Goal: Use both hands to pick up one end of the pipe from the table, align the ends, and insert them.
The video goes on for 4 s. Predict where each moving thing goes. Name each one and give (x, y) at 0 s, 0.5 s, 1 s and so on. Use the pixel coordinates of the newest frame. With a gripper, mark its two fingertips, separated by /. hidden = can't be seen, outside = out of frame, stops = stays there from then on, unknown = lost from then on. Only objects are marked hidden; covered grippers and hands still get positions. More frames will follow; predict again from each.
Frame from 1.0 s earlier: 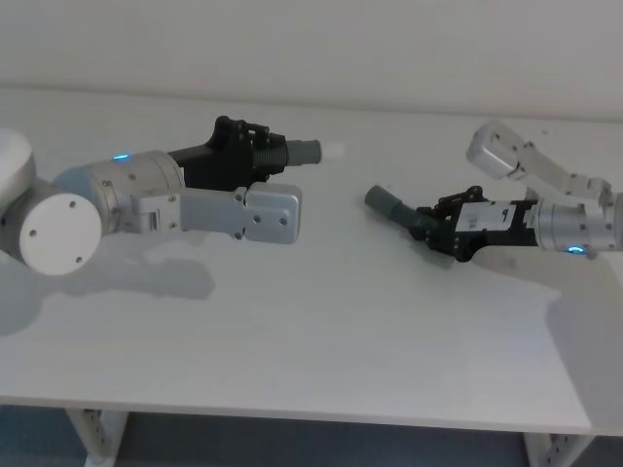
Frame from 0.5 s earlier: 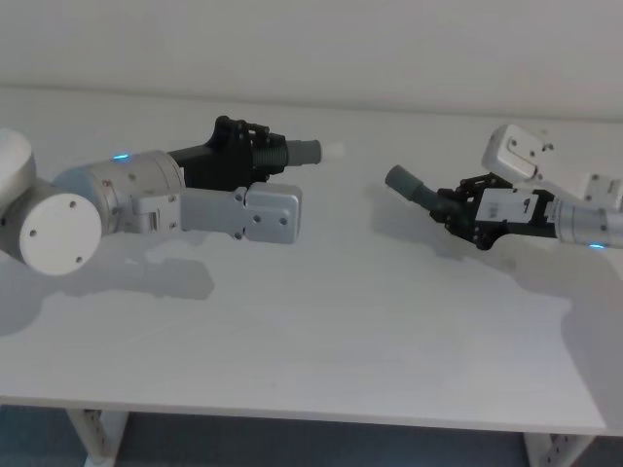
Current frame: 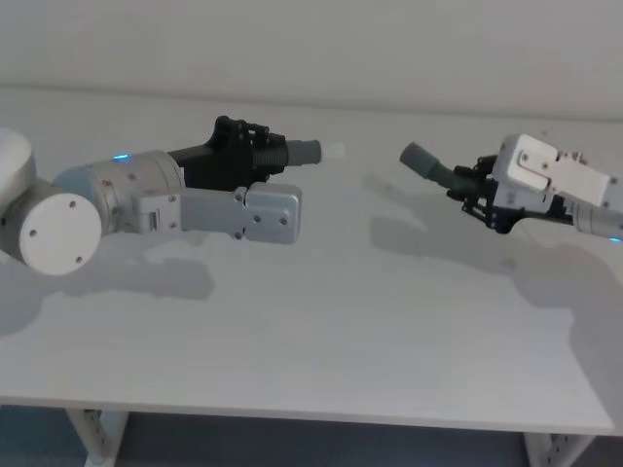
gray corrugated pipe with socket: (438, 171) (432, 157) (410, 159) (391, 171) (386, 169) (387, 165) (380, 163) (378, 159) (376, 155)
robot's right gripper: (450, 192)/(456, 173) (449, 175)/(453, 155) (432, 172)/(431, 152) (412, 184)/(408, 167) (410, 178)/(405, 161) (411, 175)/(406, 158) (404, 171)/(399, 153) (400, 165)/(395, 146) (400, 164)/(395, 146)

